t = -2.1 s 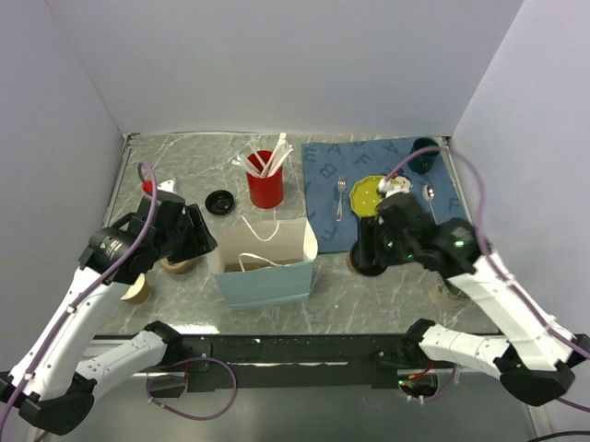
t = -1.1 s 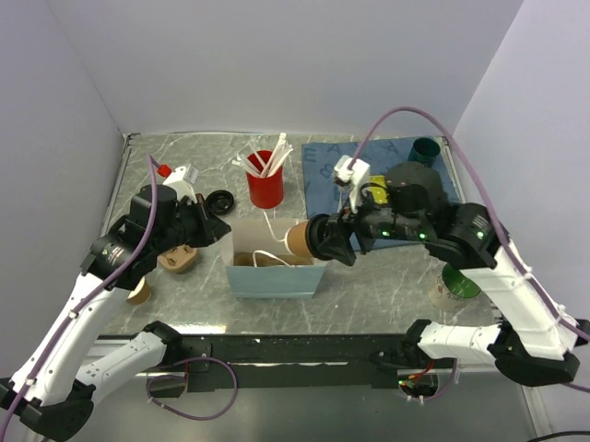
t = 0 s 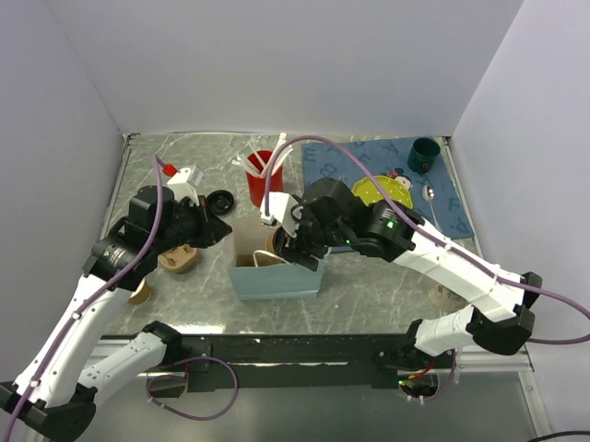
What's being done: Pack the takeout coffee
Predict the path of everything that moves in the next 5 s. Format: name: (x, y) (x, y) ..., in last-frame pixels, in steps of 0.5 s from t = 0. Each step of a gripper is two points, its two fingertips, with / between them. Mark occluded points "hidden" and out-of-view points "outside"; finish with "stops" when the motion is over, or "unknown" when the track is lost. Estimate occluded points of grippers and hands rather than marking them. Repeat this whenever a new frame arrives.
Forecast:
light blue paper bag: (276, 260) (277, 256) (270, 253) (265, 252) (268, 253) (272, 255) stops
robot's left gripper: (230, 228)/(230, 228) (234, 222)/(234, 222) (233, 215)/(233, 215) (213, 229)/(224, 231) (228, 235)/(228, 235) (236, 246)/(236, 246) (242, 246)/(242, 246) (241, 241)/(241, 241) (239, 250)/(239, 250) (241, 254)/(241, 254) (240, 255)/(240, 255)
robot's right gripper: (290, 257)/(297, 228) (288, 264)/(294, 235) (299, 275)/(308, 248) (287, 271)/(298, 245) (289, 272)/(298, 246) (291, 273)/(299, 247) (284, 268)/(289, 241) (294, 253)/(300, 227) (296, 260)/(300, 235) (293, 258)/(296, 232) (289, 259)/(291, 233)

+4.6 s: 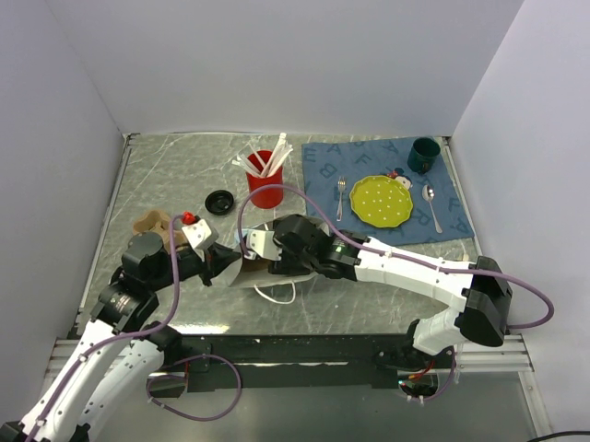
robot's right gripper: (293, 257)/(296, 231) (286, 258)/(288, 232) (278, 259)/(282, 234) (276, 255)/(282, 231) (290, 263)/(294, 237) (301, 261)/(299, 235) (300, 266)/(294, 241) (296, 270)/(290, 245) (294, 261)/(289, 236) stops

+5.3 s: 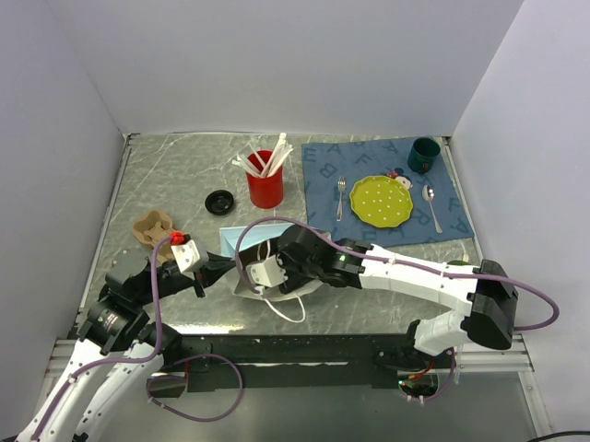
light blue paper bag: (271, 262) (269, 260) (266, 263) (267, 263) (267, 264) (266, 264) (267, 262) (267, 259) (265, 258) (262, 257) (259, 256)
robot's left gripper: (238, 261)/(238, 261) (239, 262)/(239, 262) (212, 239)/(229, 258) (208, 242)/(228, 240) (201, 268)/(216, 263) (204, 270)/(219, 265) (215, 268)/(224, 266) (229, 264)/(229, 264) stops
robot's right gripper: (295, 263)/(287, 239) (290, 261)/(282, 238) (289, 263)/(282, 239) (287, 265)/(281, 240) (285, 266)/(280, 242) (286, 267)/(282, 242) (286, 266)/(283, 241) (285, 263)/(282, 238) (282, 257)/(279, 233) (278, 257)/(276, 233) (273, 256)/(274, 232)

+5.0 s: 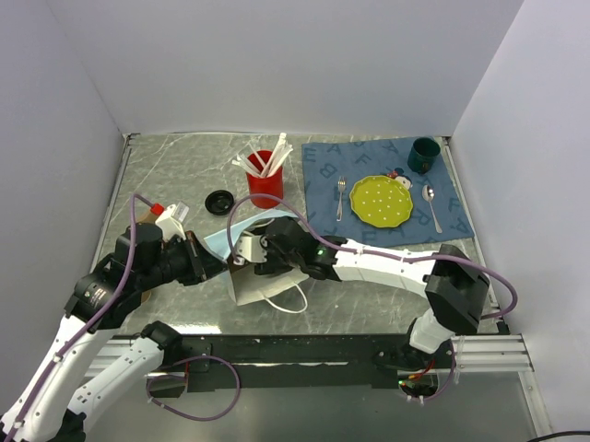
light blue paper bag: (259, 256) (257, 256) (258, 257) (261, 256) (265, 255) (267, 255) (269, 252) (271, 248) (273, 245) (274, 246) (271, 250)
robot's right gripper: (272, 255)/(273, 231) (269, 254)/(271, 231) (269, 259)/(272, 229) (274, 263)/(277, 232) (280, 265)/(282, 233) (281, 263)/(285, 231) (285, 262)/(290, 230) (288, 258)/(293, 226) (289, 251)/(297, 220) (287, 248)/(296, 218) (283, 247)/(291, 219)

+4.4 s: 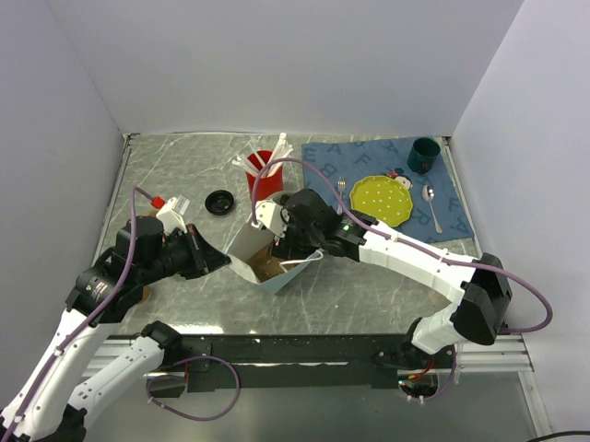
light blue paper bag: (274, 245) (272, 249) (269, 254) (270, 256) (271, 256) (269, 257) (259, 246) stops
brown coffee cup with black lid: hidden hidden hidden (281, 257) (282, 255) (282, 253) (274, 243) stops
robot's left gripper: (229, 259)/(229, 259) (225, 255)/(225, 255) (222, 260)/(222, 260) (223, 263)/(223, 263) (227, 260)/(227, 260) (226, 260)/(226, 260) (209, 253)/(225, 250) (181, 183)/(209, 176) (210, 119)/(228, 109) (239, 137)/(249, 131) (245, 145)/(254, 140)
robot's right gripper: (289, 249)/(297, 218) (283, 248)/(291, 220) (282, 249)/(287, 229) (278, 258)/(280, 239) (280, 256)/(282, 237) (286, 243)/(288, 223) (290, 230)/(296, 209) (287, 180)/(307, 160) (291, 212)/(316, 187) (296, 210)/(320, 181) (297, 208)/(321, 179)

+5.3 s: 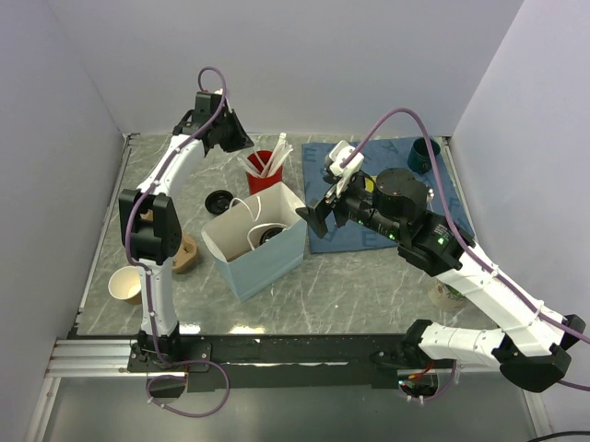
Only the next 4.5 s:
white wrapped straw: (261, 160) (256, 150) (235, 111) (232, 155) (243, 201) (245, 209) (243, 212) (241, 226) (243, 250) (243, 250)
robot's left gripper: (252, 144)/(252, 144) (246, 132)/(246, 132) (207, 86)/(207, 86) (191, 106)/(191, 106) (205, 183)/(205, 183) (202, 181)/(202, 181) (204, 197)/(204, 197) (195, 195)/(196, 194) (184, 213)/(201, 204) (185, 206)/(209, 203)
robot's right gripper: (298, 207)/(322, 178) (301, 208)/(326, 179) (312, 209)/(341, 186) (330, 216)/(360, 196) (339, 227)/(367, 204) (339, 230)/(367, 206) (340, 230)/(367, 206) (338, 230)/(365, 205) (337, 223)/(366, 201) (348, 217)/(381, 210)

